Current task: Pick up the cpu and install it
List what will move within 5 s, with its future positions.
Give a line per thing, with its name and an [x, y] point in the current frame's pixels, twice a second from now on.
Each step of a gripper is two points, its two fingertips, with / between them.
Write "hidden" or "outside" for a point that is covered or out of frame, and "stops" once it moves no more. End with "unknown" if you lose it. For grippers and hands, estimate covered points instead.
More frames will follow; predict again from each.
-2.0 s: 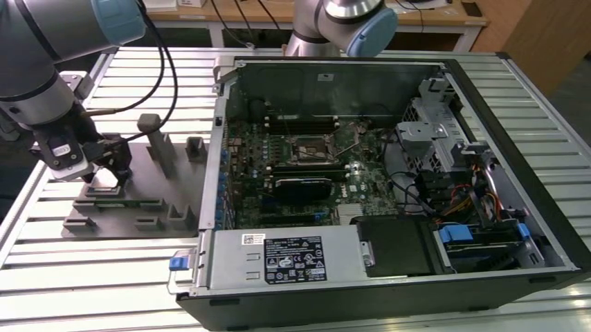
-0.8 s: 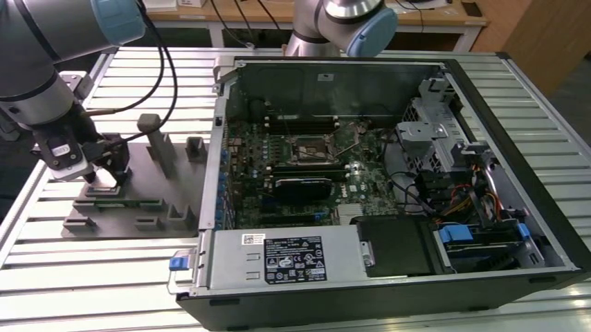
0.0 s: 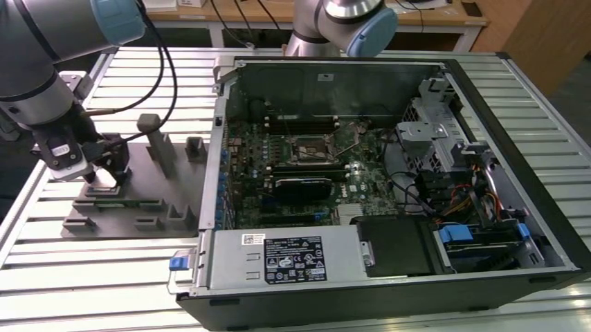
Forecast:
silver square CPU: [105, 178] [102, 175] [99, 172] [96, 168] [92, 164] [89, 160] [86, 156] [82, 151] [78, 147] [74, 142] [70, 137]
gripper: [123, 181]/[98, 181] [122, 179]/[97, 179] [120, 176]/[95, 176] [117, 173]/[92, 173] [115, 169]/[88, 169] [111, 164]/[85, 164] [108, 159]/[81, 159] [105, 155]/[77, 154] [102, 151]/[74, 151] [100, 147]/[71, 147] [96, 142]/[67, 142]

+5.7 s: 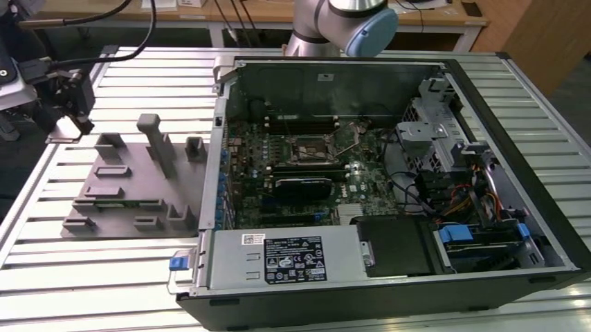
silver square CPU: [65, 130] [59, 124] [54, 117] [48, 110] [43, 103] [38, 96] [32, 89] [31, 88] [33, 87] [38, 87] [43, 87]
gripper: [91, 134]/[60, 134] [87, 128]/[56, 128] [83, 122]/[51, 122] [79, 116]/[46, 116] [74, 110]/[41, 109] [70, 103]/[36, 102] [65, 96]/[30, 95] [64, 94]/[29, 94] [65, 94]/[31, 93] [70, 94]/[36, 93] [74, 93]/[40, 93]

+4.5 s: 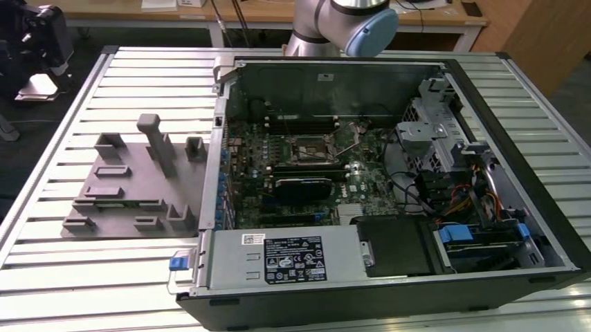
silver square CPU: [38, 87] [43, 87] [48, 86] [53, 86] [58, 85] [64, 84] [68, 84] [73, 84] [78, 83] [82, 82] [87, 82]
gripper: [70, 94]/[36, 93] [74, 93]/[40, 93] [79, 93]/[45, 92] [84, 92]/[50, 92] [90, 92]/[55, 91] [94, 91]/[60, 91] [99, 91]/[65, 91] [102, 91]/[68, 90] [106, 90]/[73, 90] [111, 90]/[77, 89] [115, 89]/[82, 89]

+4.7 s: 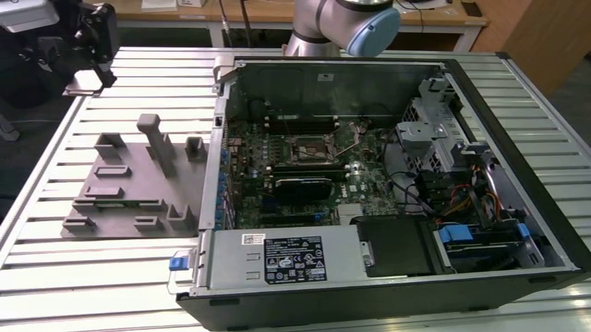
silver square CPU: [84, 82] [89, 81] [95, 80] [101, 79] [107, 78] [112, 77] [117, 76] [122, 75] [127, 74] [132, 74] [137, 73]
gripper: [112, 90]/[79, 89] [117, 89]/[84, 88] [122, 88]/[88, 88] [126, 87]/[93, 87] [132, 87]/[98, 86] [137, 86]/[104, 85] [143, 85]/[110, 84] [148, 84]/[115, 84] [152, 84]/[119, 83] [156, 83]/[124, 82] [160, 82]/[128, 82]

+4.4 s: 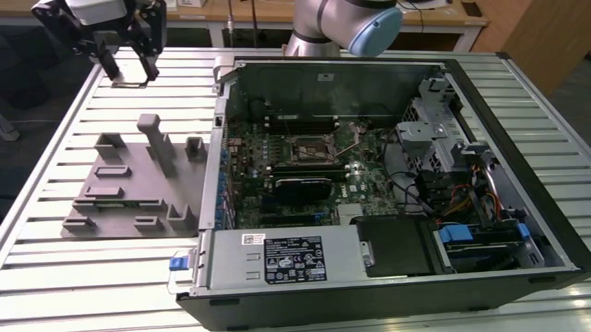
silver square CPU: [131, 74] [136, 73] [141, 73] [147, 72] [152, 72] [156, 71] [161, 70] [166, 70] [171, 69] [175, 68] [179, 68]
gripper: [155, 83]/[123, 83] [159, 82]/[127, 82] [164, 82]/[132, 81] [170, 81]/[138, 80] [175, 80]/[143, 79] [179, 79]/[148, 78] [184, 78]/[152, 78] [188, 78]/[157, 77] [193, 77]/[161, 77] [197, 77]/[166, 76] [201, 76]/[170, 76]

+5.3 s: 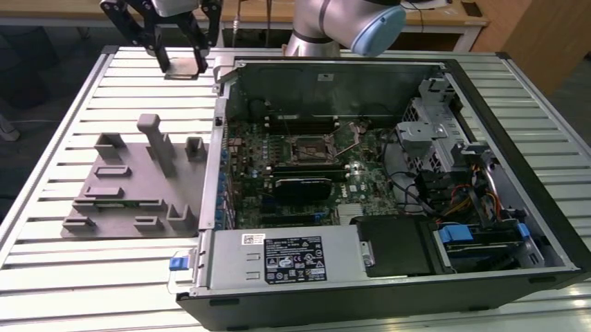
silver square CPU: [182, 67] [187, 67] [192, 66] [198, 65] [204, 64] [210, 64] [217, 63] [224, 63] [233, 63] [240, 65] [246, 66]
gripper: [204, 76]/[173, 75] [208, 75]/[177, 75] [213, 75]/[182, 74] [218, 74]/[188, 73] [224, 73]/[193, 73] [229, 73]/[199, 72] [236, 72]/[206, 71] [243, 71]/[213, 71] [252, 72]/[222, 71] [257, 74]/[228, 73] [262, 76]/[233, 75]

